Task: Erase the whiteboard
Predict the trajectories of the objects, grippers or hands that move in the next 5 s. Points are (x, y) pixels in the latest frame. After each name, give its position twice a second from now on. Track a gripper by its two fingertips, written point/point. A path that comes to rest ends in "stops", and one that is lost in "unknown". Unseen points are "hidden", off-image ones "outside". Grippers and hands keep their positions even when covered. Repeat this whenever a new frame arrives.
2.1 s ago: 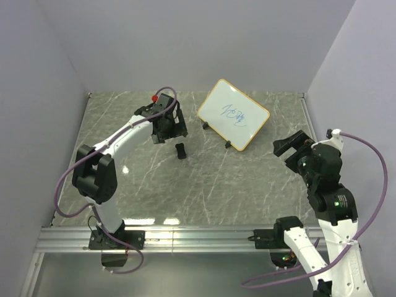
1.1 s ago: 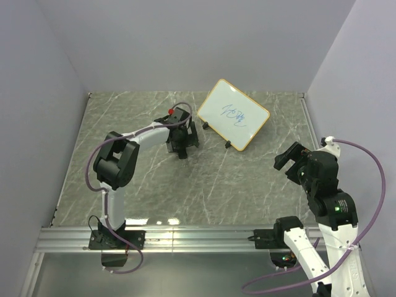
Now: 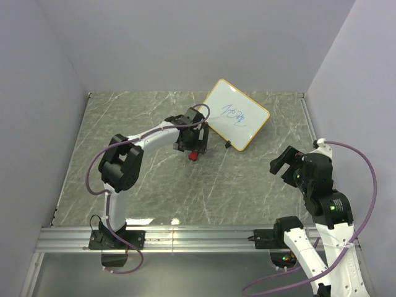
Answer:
red and black eraser: (196, 153) (195, 152) (193, 151) (194, 149) (194, 149) (195, 148) (207, 135) (212, 127) (213, 123) (223, 126) (229, 128)
robot's left gripper: (184, 150)/(203, 152) (182, 153)/(200, 157) (188, 152)/(196, 154) (187, 145)/(200, 149) (190, 148)/(196, 150) (195, 148)/(195, 148) (212, 126)/(212, 126) (211, 128)/(211, 128) (214, 120)/(215, 120) (225, 123)/(225, 123) (229, 128)/(229, 128)
robot's right gripper: (272, 162)/(292, 172) (271, 162)/(290, 172) (270, 161)/(289, 171) (269, 161)/(288, 171) (269, 161)/(288, 171) (265, 153)/(283, 163) (270, 109)/(284, 123) (263, 104)/(276, 115) (257, 109)/(265, 116) (249, 117)/(251, 119) (246, 142)/(248, 143)

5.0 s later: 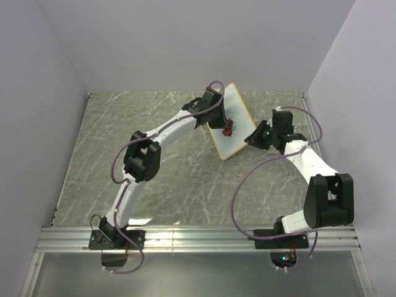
red and black eraser: (228, 127) (239, 135) (235, 137) (231, 141) (234, 138) (228, 128) (245, 133) (251, 133) (236, 126) (240, 129) (250, 133)
yellow-framed whiteboard: (231, 121) (231, 121) (232, 121) (234, 123) (236, 124) (238, 127) (246, 131) (245, 131) (244, 137) (242, 139) (239, 139)
robot's left gripper: (228, 127)/(229, 127) (240, 135)/(240, 135) (219, 127)/(219, 127) (227, 139)/(227, 139) (237, 140)/(237, 140) (227, 127)/(227, 127) (249, 134)/(249, 134) (252, 131)/(252, 131) (236, 125)/(236, 125) (242, 130)/(242, 130) (249, 132)/(250, 132)
robot's right gripper: (246, 141)/(248, 142) (245, 143)/(246, 144) (243, 145)/(245, 146) (244, 146)/(246, 147) (245, 146)/(246, 147) (242, 150)/(242, 150) (241, 154)/(241, 155) (240, 155)/(241, 155) (240, 163)/(241, 163) (239, 165)/(239, 166) (236, 165)/(236, 166)

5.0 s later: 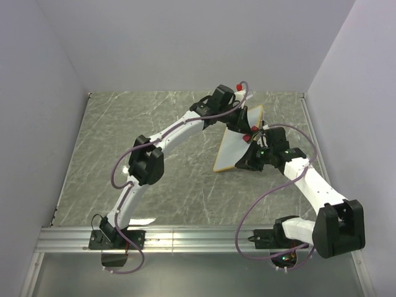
red and black eraser: (251, 134) (212, 111) (195, 139) stops
yellow-framed whiteboard: (239, 139) (238, 137) (269, 109) (258, 120) (257, 117) (258, 115) (255, 115) (253, 113) (255, 116) (252, 121) (255, 125)
robot's left gripper: (250, 133)/(251, 133) (212, 110)/(213, 110) (175, 150)/(191, 149) (169, 157)/(185, 156) (169, 154)/(184, 152) (167, 151)/(183, 149) (168, 137)/(183, 135) (161, 134)/(177, 132) (159, 135)/(175, 132) (161, 134)/(177, 132) (162, 133)/(178, 131)
robot's right gripper: (236, 165)/(236, 166) (240, 162)/(240, 163) (264, 136)/(265, 136) (261, 143)/(262, 143) (265, 135)/(266, 136) (265, 129)/(265, 129) (254, 145)/(255, 145) (254, 140)/(254, 140) (253, 141)/(254, 141) (256, 147)/(257, 147) (260, 135)/(273, 142)

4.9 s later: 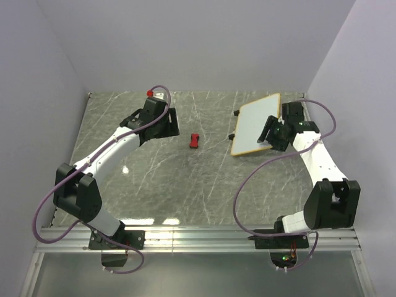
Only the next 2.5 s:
robot's left gripper: (162, 133)/(178, 131) (162, 131)/(178, 129) (171, 121)/(187, 119) (180, 107)/(194, 108) (169, 107)/(185, 107) (165, 103)/(182, 102)
robot's right gripper: (258, 141)/(271, 147) (266, 126)/(286, 136) (275, 127)/(294, 138) (262, 136)/(277, 145) (258, 140)/(272, 148) (257, 140)/(270, 149)

